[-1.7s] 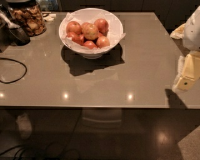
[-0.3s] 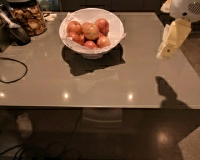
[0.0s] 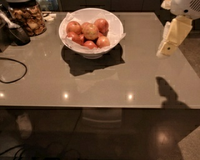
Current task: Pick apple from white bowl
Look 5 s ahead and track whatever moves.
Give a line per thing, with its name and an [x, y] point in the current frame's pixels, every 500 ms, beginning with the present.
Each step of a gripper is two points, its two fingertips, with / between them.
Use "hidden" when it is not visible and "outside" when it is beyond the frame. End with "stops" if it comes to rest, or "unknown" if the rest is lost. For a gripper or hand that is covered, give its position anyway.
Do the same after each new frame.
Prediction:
gripper with yellow fingers: [162, 57]/[158, 53] [151, 49]/[148, 46] [141, 41]/[138, 38] [131, 33]/[129, 30] [121, 24]/[119, 22] [113, 22]/[112, 19] [106, 22]/[106, 20] [101, 24]/[101, 20] [98, 25]/[98, 21] [96, 27]/[97, 23] [95, 30]/[95, 24]

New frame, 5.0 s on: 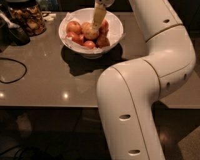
gripper with yellow fingers: [95, 30]/[95, 24] [94, 33]/[95, 26] [94, 36]/[94, 28] [93, 38]/[94, 28] [93, 39]/[94, 29] [93, 41]/[94, 29] [92, 42]/[93, 29] [92, 40]/[93, 30] [93, 39]/[93, 30] [92, 37]/[93, 29] [91, 33]/[92, 26]

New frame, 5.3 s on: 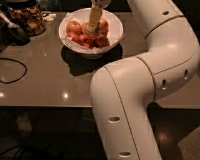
gripper with yellow fingers: [91, 30]/[92, 24] [93, 21]/[93, 19] [93, 18]/[94, 17] [93, 20]/[94, 17] [92, 23]/[93, 19] [92, 27]/[92, 20] [91, 29]/[92, 21] [90, 31]/[91, 23] [89, 33]/[91, 24] [89, 34]/[90, 26] [90, 35]/[91, 27]

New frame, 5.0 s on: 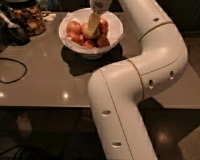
gripper with yellow fingers: [90, 35]/[91, 27] [89, 36]/[90, 28] [89, 38]/[90, 29] [90, 37]/[91, 29] [92, 37]/[93, 29] [93, 38]/[95, 30] [96, 42]/[98, 32] [94, 41]/[95, 32] [92, 38]/[94, 28] [90, 36]/[91, 25] [87, 36]/[89, 25]

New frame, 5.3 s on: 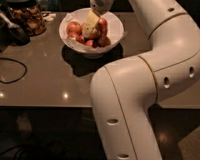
gripper with yellow fingers: [85, 37]/[88, 25] [83, 36]/[86, 25] [83, 36]/[86, 26] [84, 35]/[87, 26] [85, 36]/[89, 27] [85, 38]/[89, 28] stops

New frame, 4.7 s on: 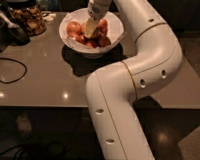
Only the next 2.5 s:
yellow-red apple: [92, 32] [91, 30] [91, 27] [89, 22] [87, 17] [86, 13]
gripper with yellow fingers: [87, 38]/[91, 29] [86, 36]/[90, 27] [85, 32]/[89, 25] [83, 27]/[88, 19] [81, 22]/[87, 14] [80, 18]/[85, 11]

